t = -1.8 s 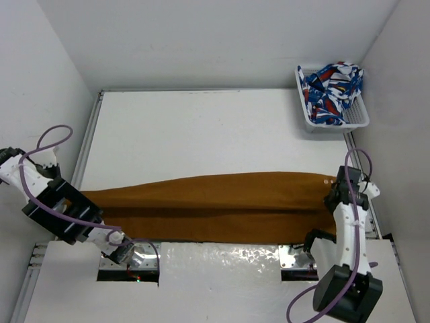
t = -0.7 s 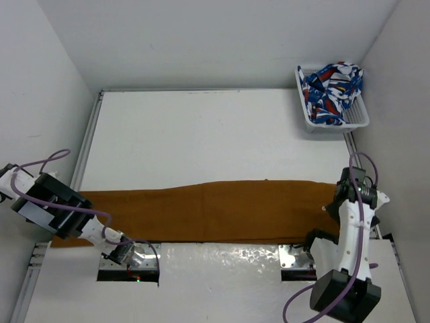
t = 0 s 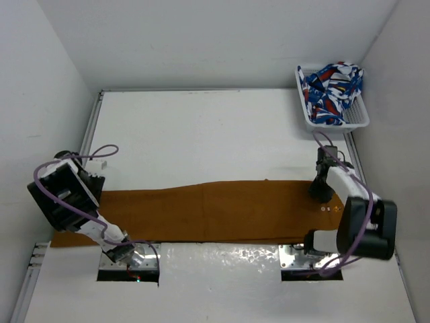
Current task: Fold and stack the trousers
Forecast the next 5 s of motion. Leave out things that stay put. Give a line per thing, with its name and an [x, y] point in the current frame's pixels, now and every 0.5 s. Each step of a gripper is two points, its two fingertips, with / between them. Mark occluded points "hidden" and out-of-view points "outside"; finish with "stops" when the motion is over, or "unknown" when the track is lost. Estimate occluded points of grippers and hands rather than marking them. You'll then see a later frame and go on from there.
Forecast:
brown trousers: [214, 214] [217, 190] [218, 176] [219, 175] [216, 176] [206, 170] [211, 167] [221, 168] stops
robot's left gripper: [90, 204]/[97, 205] [98, 175]/[105, 177] [61, 162]/[76, 159] [65, 196]/[86, 189] [80, 188]/[80, 188] [60, 158]/[60, 158] [152, 131]/[152, 131] [188, 129]/[188, 129] [198, 139]/[198, 139] [227, 160]/[234, 169] [138, 137]/[152, 138]
robot's right gripper: [315, 197]/[320, 200] [311, 165]/[317, 169] [330, 155]/[346, 169] [324, 171]/[339, 186] [326, 171]/[341, 187] [329, 171]/[345, 186] [314, 163]/[333, 173] [302, 174]/[322, 183] [300, 172]/[320, 181] [299, 165]/[320, 173] [251, 153]/[258, 153]

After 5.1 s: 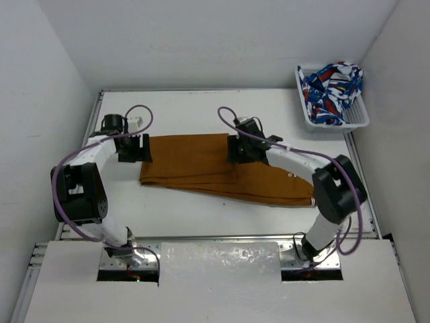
robot's left gripper: [136, 160]/[150, 160] [136, 163]/[149, 162] [136, 163]/[149, 162] [136, 163]/[149, 162] [136, 163]/[149, 162] [135, 163]/[149, 162] [135, 163]/[148, 163] [135, 163]/[149, 163] [136, 168]/[150, 169] [144, 170]/[145, 170] [145, 170]/[145, 170]
robot's right gripper: [229, 160]/[239, 159] [228, 166]/[233, 165] [226, 164]/[234, 162] [223, 164]/[234, 160] [225, 164]/[229, 163] [227, 164]/[227, 164] [223, 169]/[223, 169] [237, 177]/[240, 177] [220, 177]/[230, 171] [220, 177]/[226, 171] [224, 169]/[224, 169]

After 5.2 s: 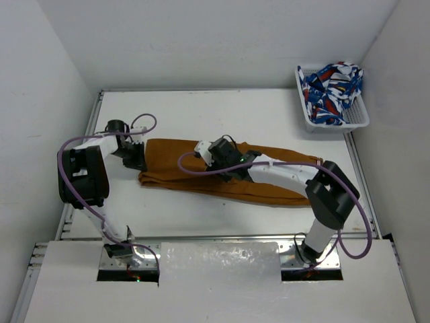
brown trousers: [226, 171] [226, 171] [213, 167] [179, 159] [166, 159] [169, 162] [166, 158] stops
robot's left gripper: [144, 170]/[144, 170] [138, 171]/[147, 171] [144, 174]/[144, 174] [100, 110]/[100, 110] [174, 140]/[174, 140] [177, 138]/[177, 138] [162, 134]/[162, 134] [167, 133]/[167, 133] [171, 129]/[171, 129] [175, 125]/[175, 125] [175, 126]/[175, 126]
robot's right gripper: [222, 172]/[222, 172] [234, 185]/[243, 172] [277, 172]/[295, 172] [282, 176]/[299, 179] [240, 178]/[255, 178] [223, 166]/[236, 169] [211, 164]/[213, 164] [211, 140]/[212, 140] [216, 135]/[231, 133] [168, 150]/[186, 140] [166, 134]/[179, 131]

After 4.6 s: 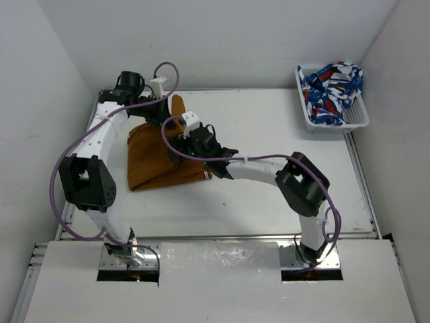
brown trousers: [166, 155] [166, 156] [168, 158] [170, 164] [173, 169] [176, 172] [176, 172] [177, 168] [170, 158] [166, 152] [166, 152]
robot's left gripper: [175, 126]/[175, 126] [176, 126]/[176, 126] [146, 108]/[163, 111] [122, 149]/[135, 155] [120, 142]/[133, 150] [120, 147]/[130, 157] [128, 144]/[138, 156] [130, 146]/[139, 150] [127, 137]/[137, 138] [110, 126]/[127, 127] [109, 135]/[127, 137]
robot's right gripper: [168, 148]/[187, 139] [169, 134]/[177, 132] [176, 135]/[176, 135] [170, 136]/[170, 136] [190, 154]/[196, 155] [240, 157]/[253, 162] [211, 157]/[218, 156] [210, 178]/[210, 178] [213, 175]/[213, 175] [219, 170]/[219, 170] [224, 142]/[225, 142]

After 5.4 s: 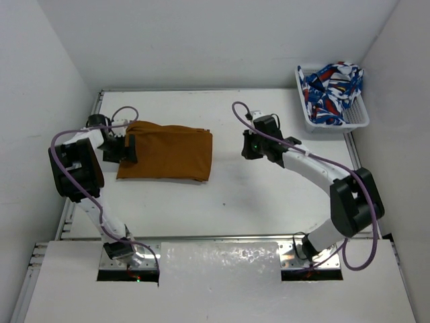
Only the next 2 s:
brown trousers: [166, 152] [148, 157] [122, 164] stops
robot's left gripper: [121, 162]/[136, 161] [129, 162]/[130, 162] [84, 174]/[87, 174] [70, 164]/[93, 162] [67, 164]/[91, 162]
robot's right gripper: [244, 152]/[245, 152] [253, 154]/[254, 154] [257, 155]/[258, 155] [259, 152]/[281, 150] [269, 151]/[292, 151]

